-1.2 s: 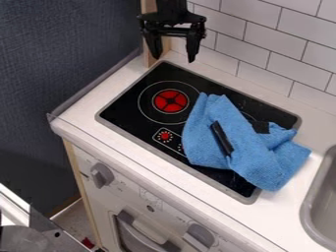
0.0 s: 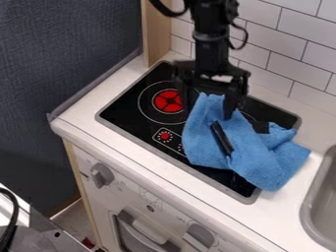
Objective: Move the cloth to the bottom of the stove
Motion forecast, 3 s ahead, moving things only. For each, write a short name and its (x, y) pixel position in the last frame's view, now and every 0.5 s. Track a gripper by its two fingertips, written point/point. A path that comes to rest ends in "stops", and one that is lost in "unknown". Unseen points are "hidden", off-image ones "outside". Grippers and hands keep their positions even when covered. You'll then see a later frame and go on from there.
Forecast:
blue cloth: (243, 143) (243, 148) (245, 150) (234, 150) (206, 147) (191, 147) (185, 146)
black gripper: (188, 114)/(226, 119) (191, 138)/(226, 141) (203, 133)/(216, 134) (190, 127)/(200, 128) (152, 134)/(161, 135) (126, 143)/(138, 142) (111, 135)/(139, 130)

